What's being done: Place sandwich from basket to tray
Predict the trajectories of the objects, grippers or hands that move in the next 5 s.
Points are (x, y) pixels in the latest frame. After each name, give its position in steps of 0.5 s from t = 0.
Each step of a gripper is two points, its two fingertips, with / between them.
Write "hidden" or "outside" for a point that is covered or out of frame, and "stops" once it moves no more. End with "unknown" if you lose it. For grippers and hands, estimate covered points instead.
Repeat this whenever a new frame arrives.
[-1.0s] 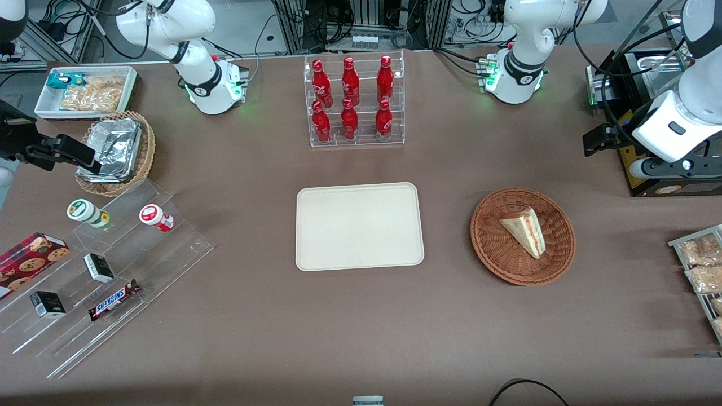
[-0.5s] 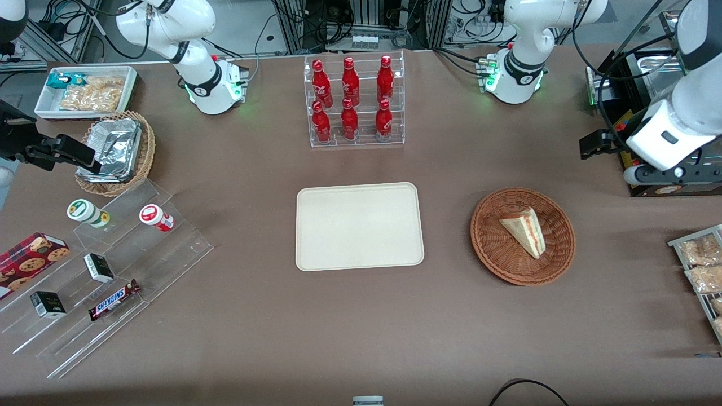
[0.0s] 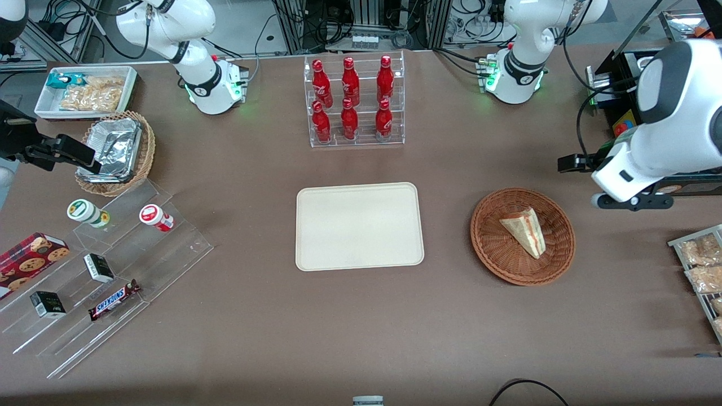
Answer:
triangular sandwich: (525, 231) (525, 231) (525, 231) (525, 231) (525, 231) (525, 231) (525, 232) (527, 233) (518, 229) (475, 222) (424, 224)
gripper: (563, 169)/(604, 168) (546, 183)/(583, 183) (534, 200)/(567, 196) (517, 219)/(545, 205) (518, 223)/(541, 205) (518, 227)/(540, 208) (515, 226)/(535, 208) (522, 224)/(527, 218) (515, 215)/(519, 212) (474, 200)/(479, 199) (419, 205)/(424, 204)

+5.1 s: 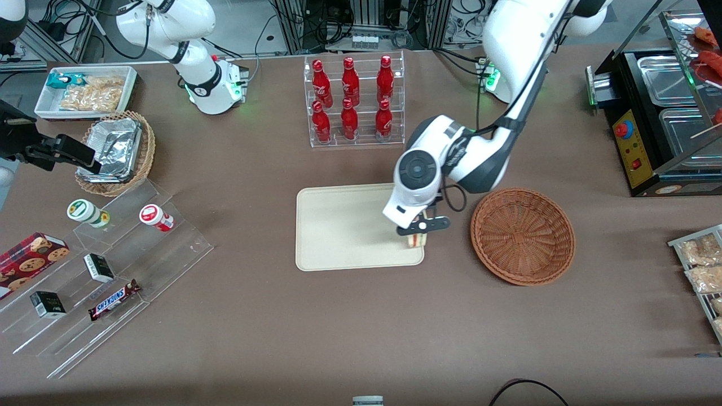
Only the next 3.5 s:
triangular sandwich: (416, 224) (392, 224) (372, 225) stops
gripper: (413, 206)/(418, 205) (379, 207)/(383, 205) (367, 208)/(371, 207) (364, 211)/(371, 209) (348, 215)/(375, 208) (375, 219)/(407, 208) (451, 221)/(486, 211) (506, 202)/(545, 196)

